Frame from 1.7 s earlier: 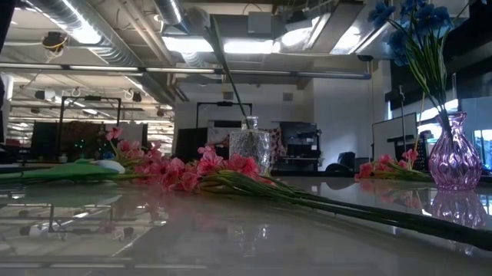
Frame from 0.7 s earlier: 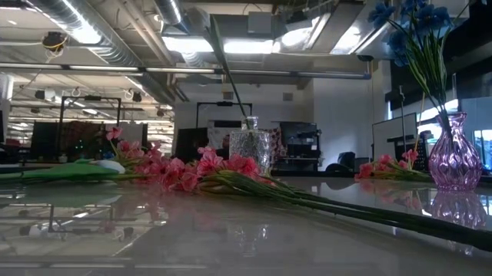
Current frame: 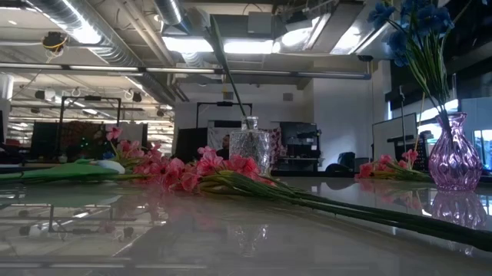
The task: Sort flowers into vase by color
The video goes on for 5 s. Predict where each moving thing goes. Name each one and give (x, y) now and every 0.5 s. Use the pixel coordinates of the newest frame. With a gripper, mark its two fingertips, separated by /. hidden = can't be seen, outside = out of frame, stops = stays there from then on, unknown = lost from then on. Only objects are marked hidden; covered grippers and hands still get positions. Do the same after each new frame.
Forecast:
purple glass vase: (454, 155) (454, 155) (454, 155) (453, 155) (444, 156) (448, 156) (453, 155) (453, 155) (455, 155) (458, 154) (466, 154)
blue flower bunch: (425, 55) (432, 51) (435, 50) (433, 50) (416, 56) (418, 57) (421, 55) (425, 54) (436, 54) (440, 52) (442, 54)
robot's right gripper: (412, 35)/(412, 36) (415, 49)/(414, 50) (414, 51)/(414, 53) (407, 64)/(407, 66) (406, 75)/(406, 77) (406, 75)/(406, 78) (410, 68)/(408, 78) (420, 64)/(417, 74) (441, 67)/(436, 80) (445, 70)/(440, 82) (451, 83)/(447, 94)

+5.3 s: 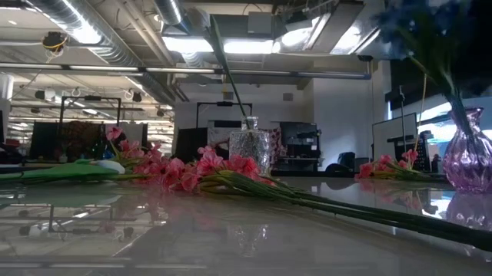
blue flower bunch: (435, 55) (446, 51) (447, 51) (452, 51) (452, 52) (451, 52) stops
robot's left gripper: outside outside (405, 52)/(426, 40) (407, 61)/(427, 50) (405, 61)/(426, 51) outside (150, 40)/(152, 32) (106, 85)/(116, 89) (125, 134)/(135, 134) (134, 157)/(144, 155) (137, 168)/(146, 166)
robot's right gripper: (447, 72)/(440, 84) (449, 74)/(442, 85) (450, 73)/(443, 85) (478, 68)/(461, 92) outside outside outside outside outside outside/(458, 3) outside/(449, 13)

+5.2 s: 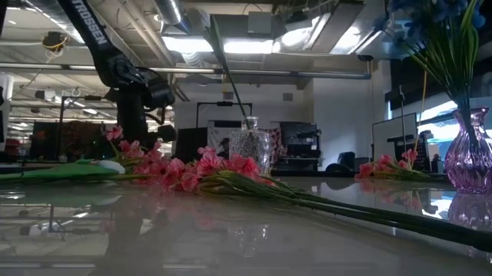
blue flower bunch: (123, 161) (129, 137) (134, 112) (140, 88) (110, 131) (100, 150) (96, 160) (98, 160) (108, 149) (140, 85) (146, 23)
pink flower bunch: (281, 192) (281, 192) (281, 192) (281, 192) (281, 192) (281, 192) (281, 192) (281, 192) (280, 191) (280, 194) (284, 207)
pink flower bunch: (138, 160) (138, 160) (138, 160) (138, 160) (138, 160) (138, 160) (138, 160) (138, 160) (141, 160) (152, 159) (160, 158)
robot's left gripper: (139, 168)/(145, 166) (146, 161)/(146, 161) (155, 92)/(155, 92) (141, 61)/(141, 61) (102, 106)/(102, 106) (83, 147)/(90, 139) (79, 135)/(87, 126) (81, 163)/(90, 159) (94, 166)/(97, 165) (73, 55)/(71, 52) (112, 14)/(111, 11)
robot's right gripper: outside/(450, 12) outside outside outside outside outside outside outside outside outside outside

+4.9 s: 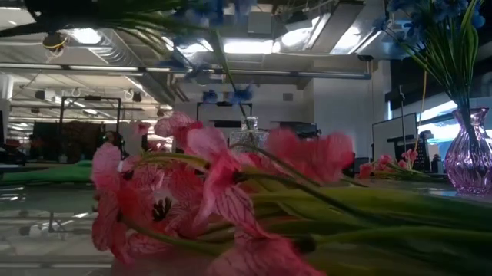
robot's left gripper: (103, 22)/(102, 19) outside outside outside outside outside outside outside outside outside outside

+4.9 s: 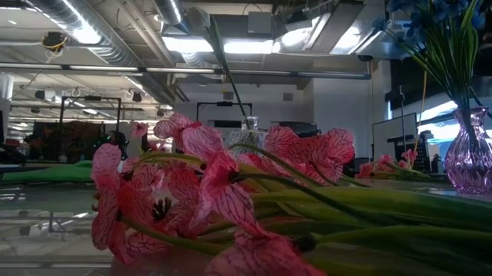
purple glass vase: (472, 154) (472, 154) (472, 154) (472, 154) (473, 154) (474, 154) (480, 155) (487, 156) (490, 156) (474, 154) (443, 162)
blue flower bunch: (446, 52) (446, 52) (446, 52) (446, 52) (447, 53) (448, 54) (457, 51) (467, 49) (467, 49) (442, 58) (445, 120)
blue flower bunch: hidden hidden hidden hidden hidden (463, 34) (469, 34) (476, 34) (477, 37) (460, 46) (465, 114)
robot's right gripper: outside outside outside outside outside outside (447, 22)/(444, 24) (466, 23)/(463, 24) (482, 32)/(465, 39) outside/(479, 60) outside/(486, 55)

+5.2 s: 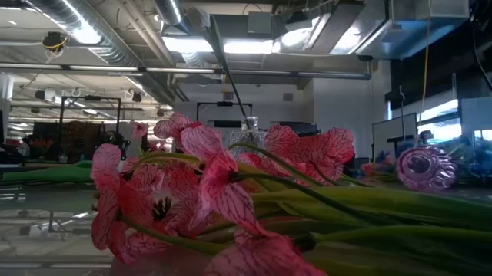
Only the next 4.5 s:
purple glass vase: (427, 168) (426, 168) (426, 168) (421, 168) (415, 168) (410, 168) (424, 168) (437, 168) (449, 168) (459, 169)
blue flower bunch: (454, 159) (454, 161) (454, 161) (452, 161) (451, 161) (450, 161) (439, 161) (427, 161) stops
blue flower bunch: (473, 157) (473, 159) (473, 159) (471, 159) (468, 159) (465, 159) (460, 160) (455, 161) stops
robot's left gripper: outside outside outside (233, 25)/(235, 23) (235, 21)/(238, 20) (234, 22)/(237, 21) (234, 22)/(236, 22) (225, 26)/(226, 24) (215, 50)/(216, 50) (198, 34)/(197, 32)
robot's right gripper: outside/(485, 55) (451, 73)/(453, 90) (414, 121)/(436, 132) (405, 149)/(463, 166) (407, 175)/(446, 188) (406, 180)/(431, 188) (412, 183)/(442, 192) (420, 185)/(455, 193) (469, 192)/outside (454, 194)/outside

